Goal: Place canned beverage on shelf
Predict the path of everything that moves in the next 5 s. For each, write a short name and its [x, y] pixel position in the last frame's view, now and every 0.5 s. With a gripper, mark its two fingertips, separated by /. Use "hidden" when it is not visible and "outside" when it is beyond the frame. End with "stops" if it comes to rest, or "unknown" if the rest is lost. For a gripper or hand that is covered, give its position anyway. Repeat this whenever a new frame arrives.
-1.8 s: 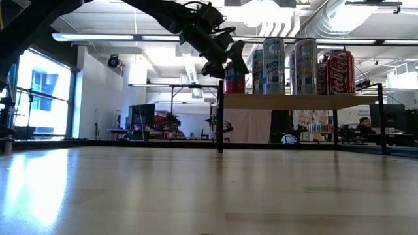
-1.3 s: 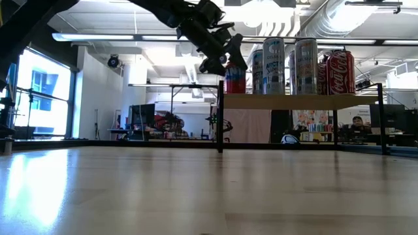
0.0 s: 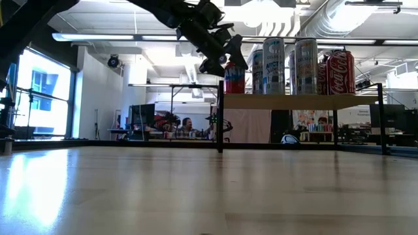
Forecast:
robot's left gripper: [231, 77]/[246, 69] [221, 81]/[236, 73] [200, 68]/[216, 56] [161, 39]/[177, 19] [60, 16]/outside outside outside outside outside outside outside

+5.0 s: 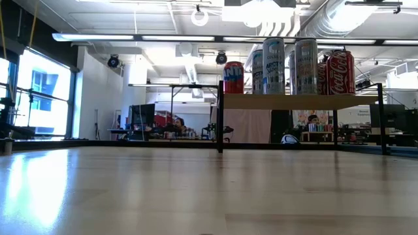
red Fanta can: hidden hidden [101, 76] [131, 77] [179, 77] [212, 68] [214, 65] [209, 78] [214, 98] [222, 119] [224, 124]
robot's left gripper: outside outside [41, 58]/[61, 47] [131, 62]/[146, 51] [173, 65]/[185, 59] [201, 58]/[214, 51] [208, 55]/[221, 47] [202, 61]/[212, 53] [212, 94]/[222, 88] [215, 110]/[226, 105] [214, 111]/[228, 105]

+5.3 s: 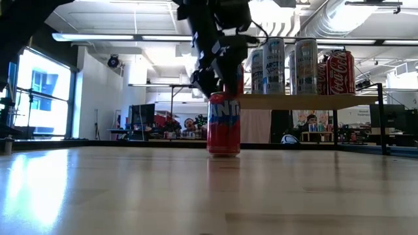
robot's left gripper: [217, 107]/[232, 99] [158, 39]/[164, 21] [90, 60]/[96, 46] [81, 107]/[85, 93] [88, 110]/[93, 94] stops
robot's right gripper: outside outside outside outside outside outside [234, 11]/[284, 65] [207, 84]/[251, 117] [208, 87]/[248, 110] [203, 112]/[244, 127] [204, 128]/[241, 134]

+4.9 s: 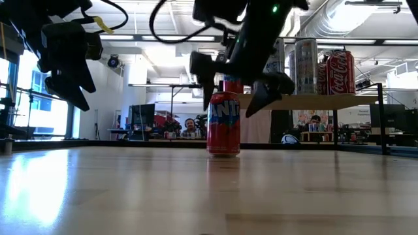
red Fanta can: [224, 125] [224, 125] [225, 125] [219, 108] [234, 36] [244, 55] [241, 61] [239, 68] [238, 72] stops
robot's right gripper: [205, 127]/[243, 134] [204, 120]/[240, 129] [207, 123]/[238, 131] [204, 105]/[230, 113] [220, 39]/[244, 44] [229, 58]/[251, 60] [226, 64]/[248, 66] [225, 74]/[247, 75] [224, 75]/[246, 77] [222, 77]/[248, 78] [222, 78]/[249, 78]

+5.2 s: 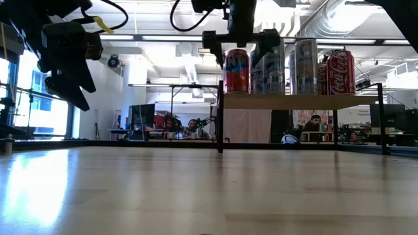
robot's right gripper: [223, 81]/[251, 81] [229, 83]/[259, 83] [228, 65]/[265, 70] outside/[280, 21] [269, 29]/[294, 66] [266, 28]/[291, 52] [266, 17]/[272, 53] [307, 2]/[292, 32] [349, 0]/[317, 35] outside/[324, 32] outside/[331, 29]

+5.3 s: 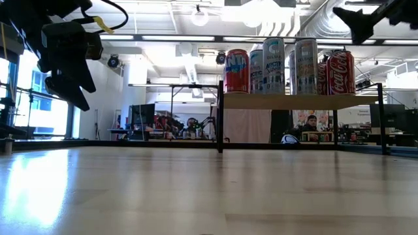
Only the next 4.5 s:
robot's left gripper: [88, 110]/[93, 94] [88, 110]/[93, 94] [88, 110]/[93, 94] [88, 110]/[93, 94] [88, 108]/[93, 92] [116, 77]/[121, 61] [116, 77]/[118, 72] stops
robot's right gripper: outside/[329, 31] [341, 32]/[315, 65] [327, 44]/[311, 71] [327, 44]/[311, 71] [327, 44]/[311, 71] [326, 45]/[311, 72] [326, 47]/[311, 74] [325, 52]/[310, 77] stops

